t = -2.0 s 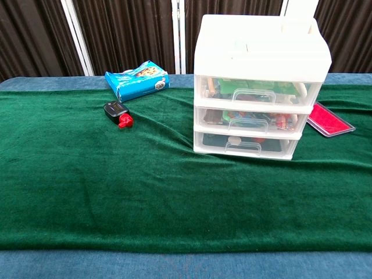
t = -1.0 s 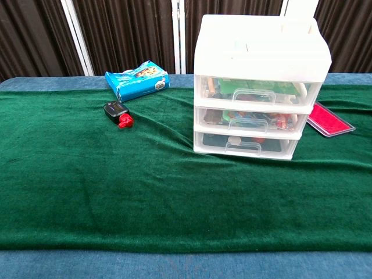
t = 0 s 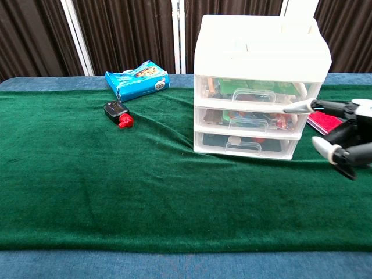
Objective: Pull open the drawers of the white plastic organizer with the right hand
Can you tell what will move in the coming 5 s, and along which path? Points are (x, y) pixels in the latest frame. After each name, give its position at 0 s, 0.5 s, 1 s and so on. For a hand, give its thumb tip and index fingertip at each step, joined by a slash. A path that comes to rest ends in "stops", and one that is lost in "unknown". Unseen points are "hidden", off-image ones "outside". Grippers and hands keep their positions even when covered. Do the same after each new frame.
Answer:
white plastic organizer: (257, 85) (257, 85) (257, 85) (257, 85) (257, 85) (255, 84) (253, 86) (254, 87) (257, 89) (260, 90) (262, 91)
clear drawer with green packets: (256, 85) (256, 85) (256, 85) (256, 85) (255, 85) (253, 84) (251, 86) (252, 88) (256, 91) (260, 93) (265, 96)
right robot hand: (313, 138)/(283, 110) (275, 128)/(260, 98) (256, 130)/(248, 101) (242, 129)/(237, 101) (241, 126)/(237, 98) (233, 121)/(231, 96) (236, 120)/(228, 99) (241, 122)/(229, 102) (250, 126)/(234, 106) (261, 130)/(241, 109) (274, 134)/(251, 114)

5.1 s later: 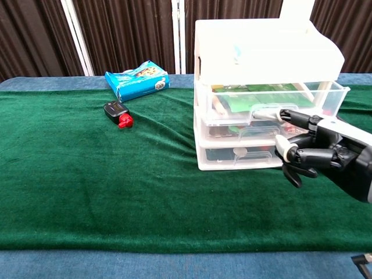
clear drawer with green packets: (266, 96) (267, 100) (267, 101) (267, 101) (267, 101) (267, 101) (267, 101) (269, 105) (273, 110) (278, 115) (281, 119)
right robot hand: (277, 135)/(253, 115) (296, 126)/(270, 109) (330, 92)/(323, 49) (339, 89)/(313, 61) (334, 102)/(304, 80) (327, 114)/(298, 93) (312, 117)/(284, 97) (312, 116)/(286, 107) (322, 115)/(296, 117) (334, 121)/(306, 124) (346, 123)/(316, 126)

